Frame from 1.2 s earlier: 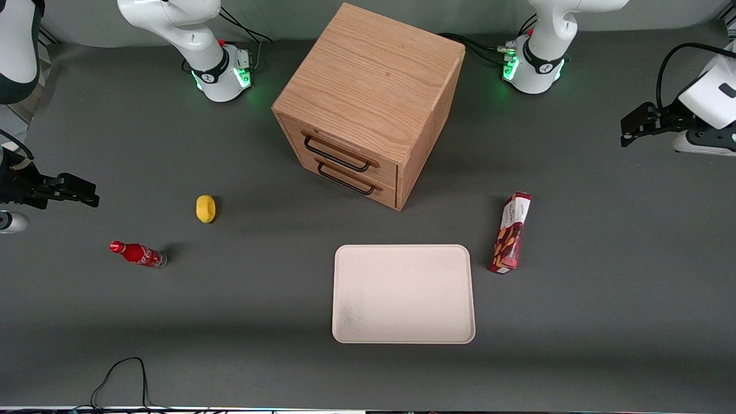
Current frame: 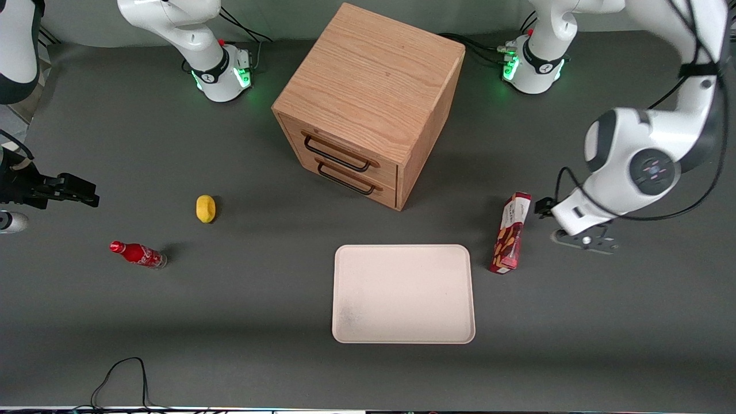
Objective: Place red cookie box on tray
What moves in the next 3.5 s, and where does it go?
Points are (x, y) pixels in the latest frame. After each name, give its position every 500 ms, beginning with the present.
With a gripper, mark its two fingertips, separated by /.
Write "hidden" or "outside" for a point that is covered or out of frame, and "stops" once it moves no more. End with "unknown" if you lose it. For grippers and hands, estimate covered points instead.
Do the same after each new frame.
red cookie box: (511, 232) (511, 232) (518, 238) (530, 246) (541, 255) (486, 278) (463, 291) (461, 293)
right gripper: (537, 209)/(561, 217) (508, 218)/(531, 226) (504, 227)/(527, 232) (515, 235)/(538, 238) (526, 244)/(549, 244) (468, 270)/(491, 270) (445, 284)/(468, 284) (446, 288)/(472, 288)

